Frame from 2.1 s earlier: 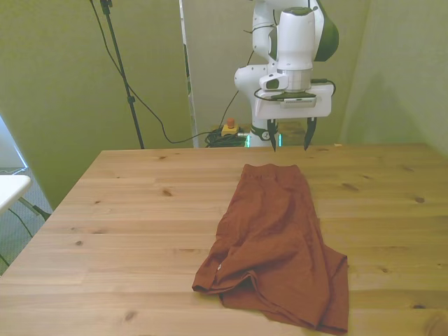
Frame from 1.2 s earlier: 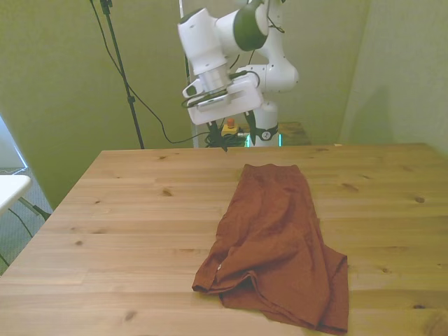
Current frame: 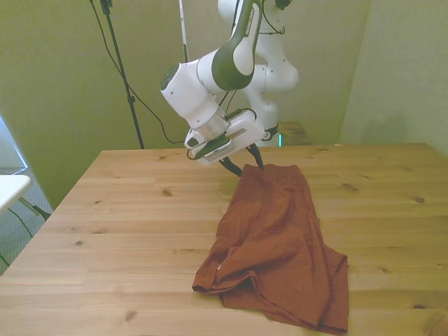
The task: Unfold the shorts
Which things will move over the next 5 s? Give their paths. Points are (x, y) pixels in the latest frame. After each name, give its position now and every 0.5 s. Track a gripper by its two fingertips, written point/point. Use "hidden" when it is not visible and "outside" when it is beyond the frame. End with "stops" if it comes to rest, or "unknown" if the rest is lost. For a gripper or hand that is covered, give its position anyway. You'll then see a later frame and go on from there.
rust-red shorts: (275, 251) (275, 251) (274, 248) (276, 246) (281, 247) (284, 247) stops
gripper: (242, 175)/(263, 166) (248, 173)/(258, 169) (267, 156)/(267, 156) (294, 145)/(294, 145) (324, 151)/(324, 151) (349, 165)/(349, 165) (359, 178)/(368, 174) (340, 192)/(368, 185) (243, 194)/(278, 200) (209, 217)/(233, 234) (208, 222)/(234, 242)

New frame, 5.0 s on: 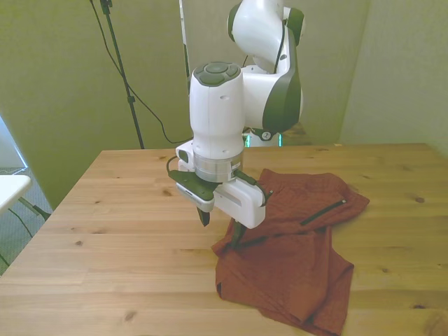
rust-red shorts: (288, 247) (288, 247) (288, 247) (287, 247) (286, 246) (283, 245) (283, 245) (282, 244) (284, 245) (301, 251) (315, 255)
gripper: (208, 222)/(234, 242) (204, 227)/(228, 247) (205, 228)/(229, 248) (204, 228)/(229, 248) (211, 233)/(226, 244) (217, 237)/(221, 240) (218, 232)/(218, 232) (250, 233)/(250, 233) (346, 243)/(346, 243) (417, 262)/(417, 262) (442, 269)/(442, 269)

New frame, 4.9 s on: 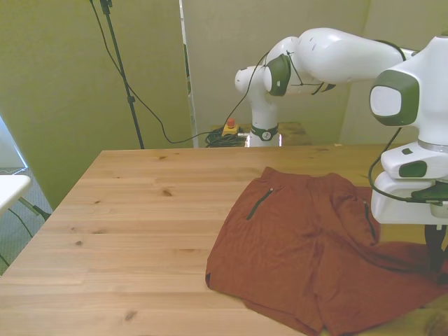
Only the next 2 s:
gripper: (439, 267)/(439, 267) (446, 273)/outside (432, 267)/outside (383, 235)/(433, 246) (371, 230)/(425, 239)

